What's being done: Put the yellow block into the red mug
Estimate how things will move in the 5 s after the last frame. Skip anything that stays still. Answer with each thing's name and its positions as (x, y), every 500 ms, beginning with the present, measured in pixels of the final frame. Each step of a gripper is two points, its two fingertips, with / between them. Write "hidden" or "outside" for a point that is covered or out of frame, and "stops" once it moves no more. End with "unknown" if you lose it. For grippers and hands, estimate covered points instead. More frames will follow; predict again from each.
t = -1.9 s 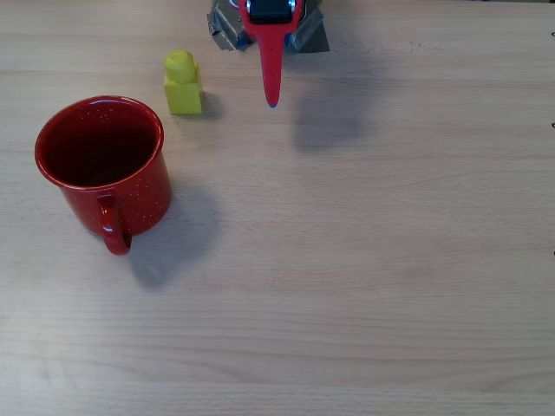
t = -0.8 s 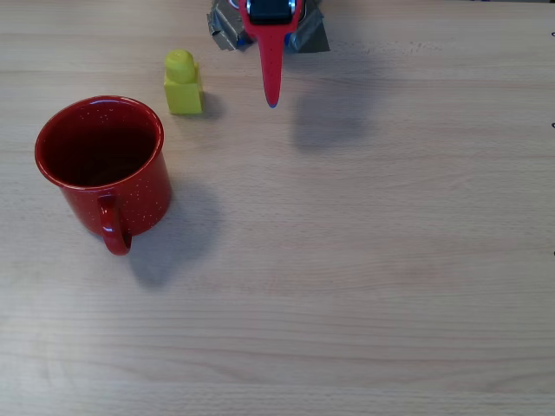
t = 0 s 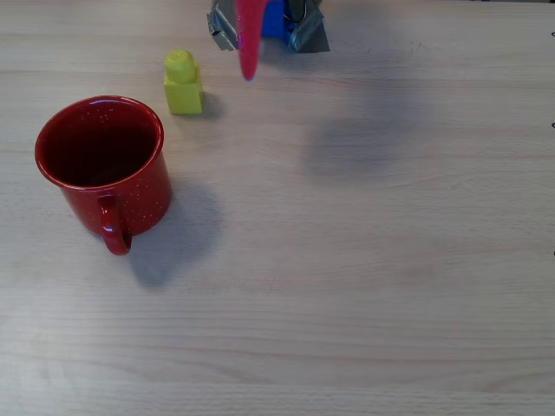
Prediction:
yellow block: (183, 84) (183, 84) (183, 84) (183, 84) (183, 84) (183, 84) (183, 84) (183, 84) (183, 84) (185, 74) (187, 65)
red and blue gripper: (248, 78)/(249, 80) (167, 52)/(171, 51) (150, 8)/(155, 1) outside (166, 48)/(169, 3) (179, 66)/(181, 16) (183, 84)/(186, 36) (181, 96)/(185, 51) (179, 104)/(183, 64) (182, 97)/(185, 73) (181, 89)/(189, 71)

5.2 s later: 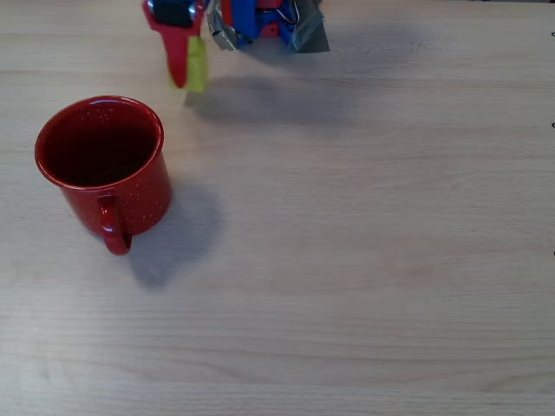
yellow block: (187, 62) (145, 47) (119, 34) (113, 71) (107, 108) (101, 145) (101, 165) (101, 186) stops
red speckled mug: (105, 169) (105, 169) (105, 169) (105, 169) (105, 169) (105, 169) (101, 173) (97, 176) stops
red and blue gripper: (179, 86)/(191, 68) (124, 68)/(160, 49) (92, 56)/(136, 36) (86, 94)/(130, 72) (80, 131)/(124, 108) (75, 168)/(118, 144) (58, 175)/(120, 143) (41, 182)/(121, 143) (15, 170)/(109, 137) (0, 60)/(103, 90) (95, 10)/(151, 35)

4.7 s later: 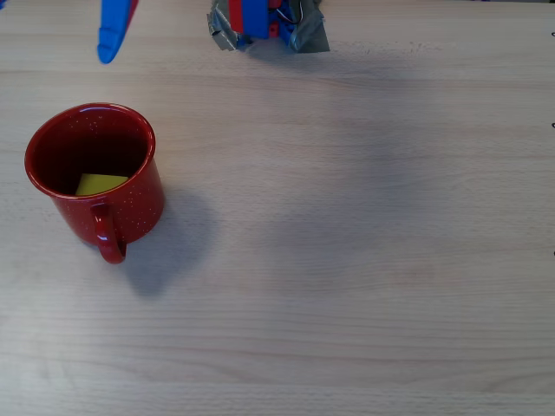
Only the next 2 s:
red and blue gripper: (0, 6)/(106, 61) (159, 13)/(180, 18) (243, 23)/(245, 29) (255, 56)/(256, 59) (266, 88)/(267, 90)

